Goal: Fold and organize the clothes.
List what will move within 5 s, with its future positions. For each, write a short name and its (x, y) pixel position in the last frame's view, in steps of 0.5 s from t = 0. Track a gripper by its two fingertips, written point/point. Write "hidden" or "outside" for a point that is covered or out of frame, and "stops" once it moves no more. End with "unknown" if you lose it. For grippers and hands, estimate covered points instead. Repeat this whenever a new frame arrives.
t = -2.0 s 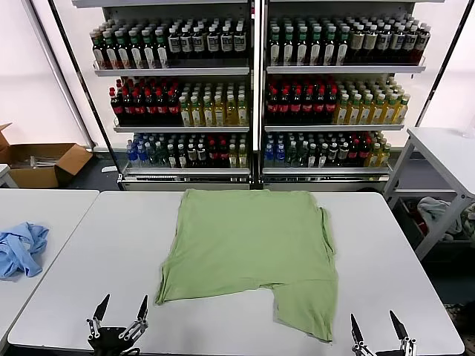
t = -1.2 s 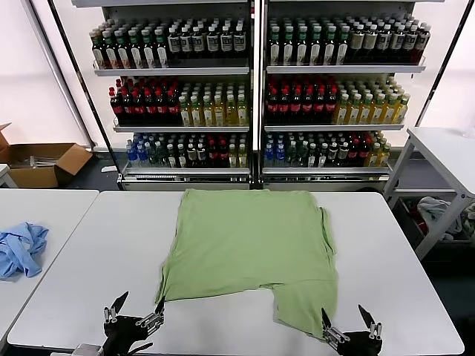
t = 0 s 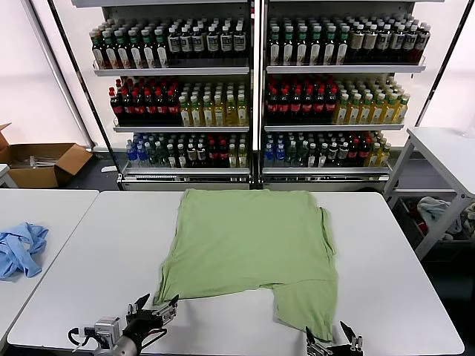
green shirt: (255, 248) (255, 248) (255, 248) (250, 247) (250, 240) (248, 232) (246, 229) stops
robot's left gripper: (150, 296)/(178, 297) (162, 295)/(175, 296) (168, 295)/(169, 295) (159, 288)/(161, 288) (167, 266)/(168, 267) (167, 241)/(169, 241) (165, 238)/(166, 238) (169, 234)/(171, 234) (162, 229)/(170, 230) (145, 224)/(171, 228) (155, 249)/(184, 253)
robot's right gripper: (338, 326)/(305, 330) (327, 325)/(309, 327) (320, 317)/(318, 318) (339, 295)/(336, 295) (327, 261)/(324, 262) (317, 239)/(315, 240) (310, 224)/(308, 225) (301, 221)/(299, 222) (314, 216)/(298, 223) (332, 223)/(303, 231) (342, 252)/(314, 257)

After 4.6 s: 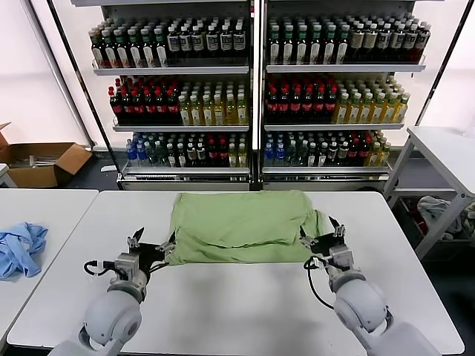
green shirt: (246, 228) (246, 228) (246, 228) (246, 228) (246, 228) (246, 228) (249, 230) (251, 236) (249, 260) (245, 277) (243, 281)
robot's left gripper: (145, 229)/(173, 233) (156, 251)/(184, 254) (154, 253)/(182, 253) (158, 256)/(183, 256) (164, 259)/(183, 260) (170, 258)/(179, 259) (171, 257)/(172, 257) (165, 264)/(167, 265) (156, 294)/(158, 294) (139, 320)/(141, 320) (125, 328)/(139, 330)
robot's right gripper: (335, 231)/(307, 238) (341, 254)/(315, 258) (336, 250)/(312, 255) (328, 248)/(308, 252) (319, 253)/(308, 255) (318, 252)/(316, 252) (329, 247)/(327, 248) (332, 262)/(329, 263) (332, 296)/(329, 297) (334, 321)/(331, 321) (350, 326)/(328, 331)

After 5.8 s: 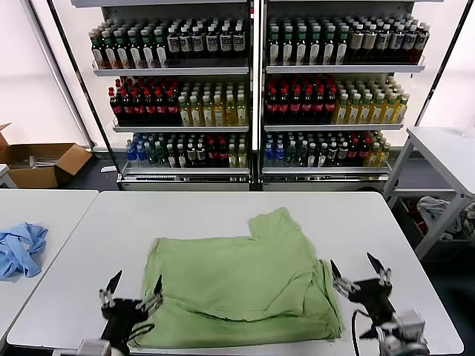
green shirt: (240, 289) (240, 289) (240, 289) (240, 289) (240, 289) (240, 287) (239, 286) (240, 287) (237, 297) (237, 303) (239, 306)
robot's left gripper: (120, 275)/(158, 279) (149, 240)/(179, 246) (153, 235)/(180, 241) (147, 237)/(173, 241) (149, 244)/(166, 246) (159, 249)/(162, 249) (159, 240)/(160, 241) (155, 241)/(156, 241) (150, 258)/(151, 258) (149, 275)/(151, 276) (148, 293)/(150, 293)
robot's right gripper: (357, 242)/(324, 248) (313, 208)/(288, 214) (300, 208)/(278, 215) (297, 210)/(276, 216) (296, 215)/(278, 221) (292, 223)/(287, 225) (290, 217)/(289, 217) (298, 220)/(296, 221) (301, 245)/(300, 246) (309, 266)/(307, 267) (315, 283)/(313, 284)

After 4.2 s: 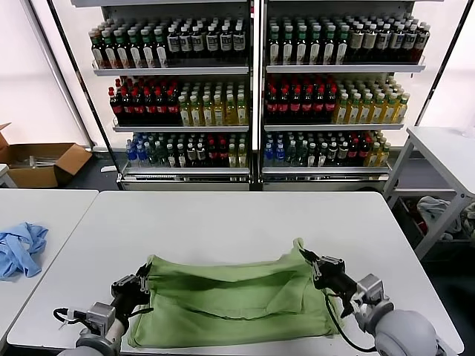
green shirt: (236, 302) (238, 304) (240, 307) (240, 308) (240, 308) (240, 308) (240, 308) (240, 308) (242, 307) (245, 301) (180, 286)
robot's left gripper: (149, 263)/(151, 264) (147, 281)/(149, 282) (149, 297)/(151, 297) (143, 294)/(153, 297) (119, 288)/(149, 296) (125, 288)/(161, 290) (132, 300)/(166, 297) (133, 305)/(163, 298) (147, 306)/(161, 302) (157, 290)/(160, 289) (99, 259)/(102, 258)
robot's right gripper: (304, 255)/(302, 256) (311, 274)/(310, 275) (321, 284)/(314, 288) (360, 286)/(333, 290) (389, 257)/(353, 258) (387, 258)/(351, 258) (399, 269)/(364, 267) (401, 271)/(367, 268) (400, 270)/(366, 266) (397, 268)/(364, 265) (396, 264)/(362, 262)

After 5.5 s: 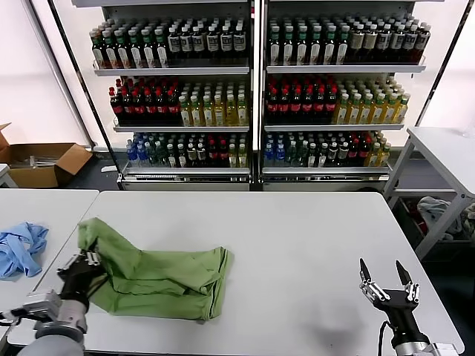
green shirt: (150, 279) (174, 282) (178, 283) (180, 283) (180, 284) (180, 284) (181, 284) (182, 285) (188, 287) (190, 287) (173, 279)
robot's left gripper: (91, 238)/(93, 238) (161, 243)/(163, 243) (194, 254)/(197, 255) (207, 259)/(216, 261) (219, 268)/(244, 278) (211, 261)/(242, 272) (133, 253)/(164, 254) (121, 268)/(151, 267) (132, 276)/(161, 275) (153, 275)/(164, 276) (149, 261)/(151, 261)
robot's right gripper: (395, 264)/(361, 261) (391, 263)/(358, 261) (389, 265)/(356, 263) (389, 265)/(355, 263) (389, 266)/(355, 264) (392, 262)/(357, 261) (391, 261)/(356, 260) (390, 262)/(356, 260) (391, 262)/(356, 260) (392, 260)/(357, 259) (389, 256)/(355, 254)

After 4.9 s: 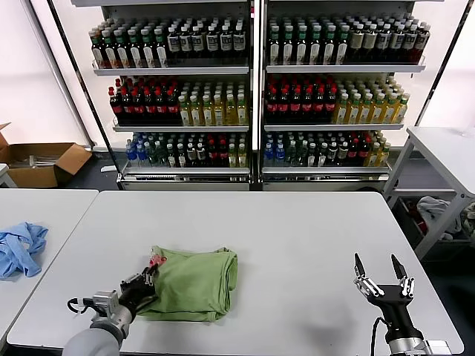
green shirt: (189, 286) (112, 254) (88, 248) (141, 248) (194, 249) (202, 255) (202, 255) (202, 255) (201, 255) (210, 251) (225, 247)
robot's left gripper: (155, 266)/(157, 266) (91, 228)/(93, 228) (94, 222)/(96, 223) (174, 255)/(176, 255) (223, 232)/(229, 233) (220, 193)/(245, 199) (158, 204)/(193, 211) (147, 230)/(183, 237) (144, 240)/(179, 247) (144, 243)/(179, 251) (142, 246)/(177, 253)
robot's right gripper: (391, 257)/(356, 256) (386, 250)/(352, 248) (392, 246)/(358, 245) (396, 248)/(361, 246) (394, 244)/(359, 243) (377, 240)/(343, 240) (302, 233)/(274, 232) (258, 251)/(232, 251) (243, 255)/(226, 255) (239, 249)/(236, 249) (272, 232)/(270, 233)

